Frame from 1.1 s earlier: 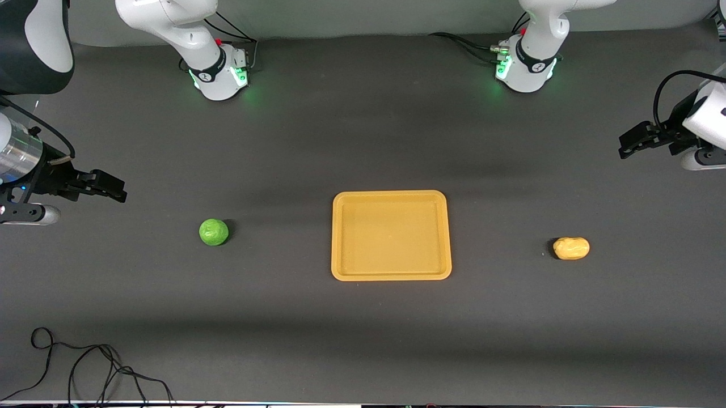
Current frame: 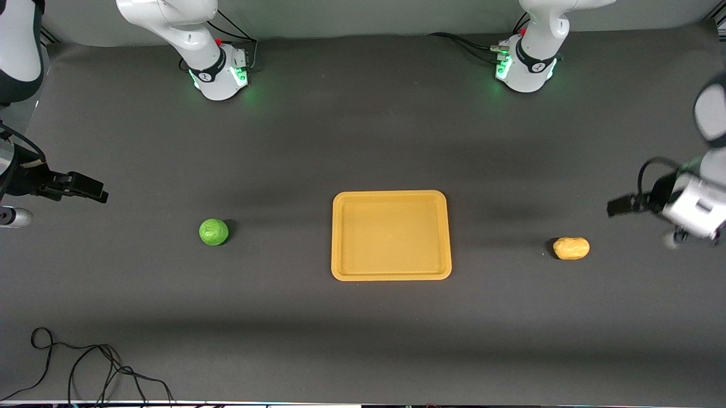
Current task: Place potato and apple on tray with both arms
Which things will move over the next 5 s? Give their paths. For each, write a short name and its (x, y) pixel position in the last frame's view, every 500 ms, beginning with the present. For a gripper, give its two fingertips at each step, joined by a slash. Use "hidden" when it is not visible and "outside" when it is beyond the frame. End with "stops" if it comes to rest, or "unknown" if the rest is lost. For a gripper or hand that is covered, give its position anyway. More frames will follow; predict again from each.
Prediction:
green apple: (213, 232) (213, 232) (213, 232) (213, 232) (213, 232) (213, 232) (203, 229) (194, 228) (207, 227) (258, 224) (309, 224)
yellow potato: (571, 248) (571, 248) (571, 248) (571, 248) (565, 248) (491, 234) hidden hidden hidden (428, 220) (428, 220)
robot's left gripper: (611, 212)/(652, 207) (585, 266)/(612, 245) (569, 270)/(583, 242) (565, 261)/(578, 235) (560, 258)/(570, 241) (482, 247)/(501, 234) (436, 224)/(458, 222) (417, 214)/(438, 214) (417, 214)/(437, 215) (423, 218)/(456, 217) (516, 205)/(559, 200)
robot's right gripper: (64, 197)/(105, 199) (74, 204)/(115, 201) (122, 229)/(158, 226) (173, 228)/(205, 227) (188, 232)/(217, 231) (210, 241)/(232, 240) (196, 236)/(219, 235) (179, 237)/(204, 236) (186, 238)/(212, 236) (236, 233)/(261, 234) (324, 237)/(347, 240)

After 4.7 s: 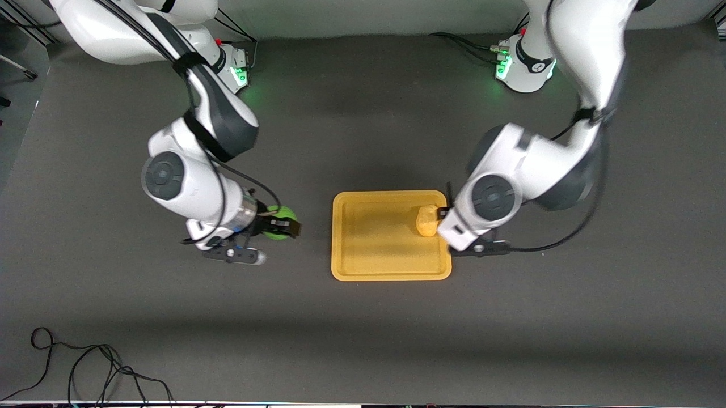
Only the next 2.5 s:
green apple: (279, 223) (330, 225) (370, 226) stops
robot's left gripper: (453, 215)/(489, 213) (562, 195)/(607, 190) (620, 177)/(666, 172) (641, 169)/(689, 172) (643, 181)/(691, 185) (633, 189)/(682, 195)
robot's right gripper: (273, 232)/(297, 235) (344, 237)/(366, 241) (361, 236)/(382, 240) (355, 230)/(376, 236) (357, 229)/(385, 238) (309, 228)/(343, 232)

